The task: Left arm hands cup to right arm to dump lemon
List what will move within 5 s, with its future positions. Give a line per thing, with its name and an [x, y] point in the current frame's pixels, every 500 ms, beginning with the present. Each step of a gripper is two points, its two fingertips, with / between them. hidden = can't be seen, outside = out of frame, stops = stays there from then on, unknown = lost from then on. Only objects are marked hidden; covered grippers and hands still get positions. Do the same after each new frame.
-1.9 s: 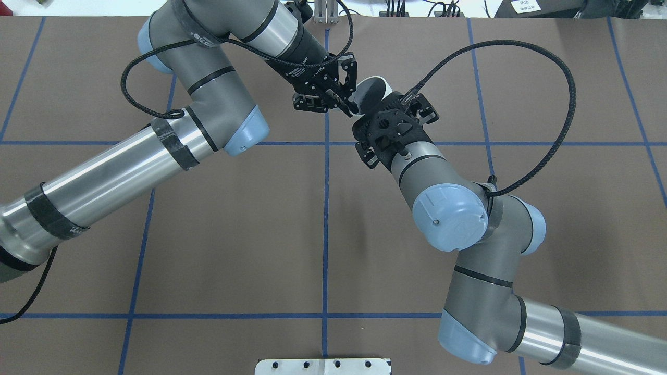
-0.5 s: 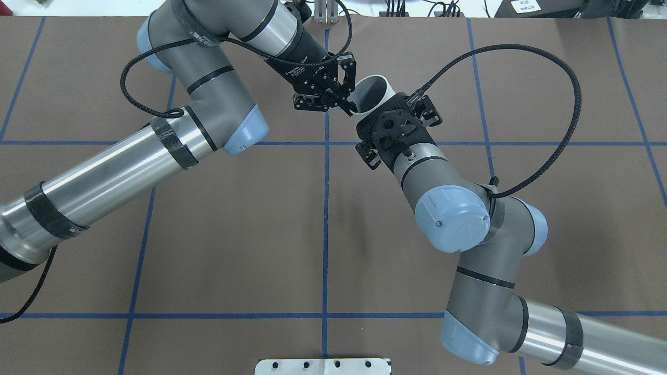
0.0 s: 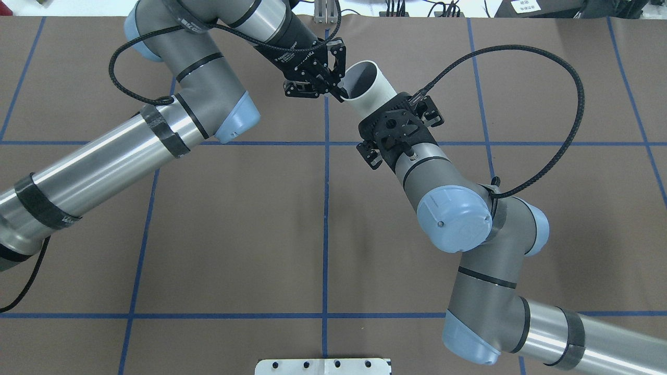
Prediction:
white mug: [371, 93] [345, 57] [295, 31] [224, 22] [166, 38] [113, 61] [61, 85] [46, 130] [51, 164] [60, 182] [61, 188]
robot's left gripper: [343, 97]/[345, 96] [318, 60]/[320, 59] [268, 39]/[270, 38] [199, 21]/[200, 20] [147, 29]/[148, 28] outside [21, 61]/[23, 61] [19, 129]/[21, 129] [20, 160]/[21, 160] [35, 176]/[37, 176] [26, 181]/[50, 182]
robot's right gripper: [369, 129]/[406, 101] [369, 128]/[407, 101] [388, 113]/[427, 87] [469, 89]/[510, 68] [544, 86]/[589, 73] [561, 91]/[607, 80] [564, 95]/[609, 86] [576, 102]/[621, 95] [593, 104]/[635, 98] [606, 107]/[647, 100] [610, 107]/[651, 100]

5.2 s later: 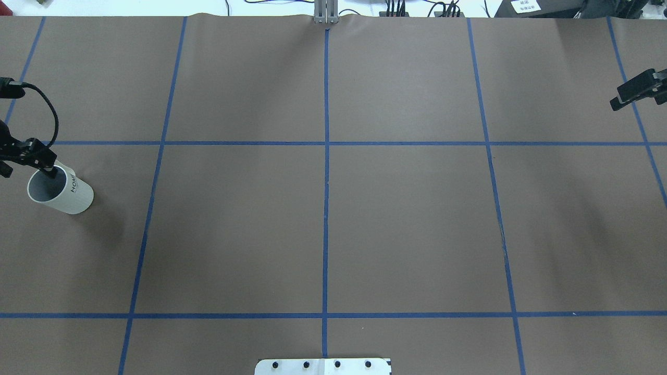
robot's left gripper: [14, 175]/[54, 176] outside outside outside outside outside outside outside outside outside outside
robot's right gripper: [615, 106]/[655, 100] [648, 114]/outside outside outside outside outside outside outside outside outside outside

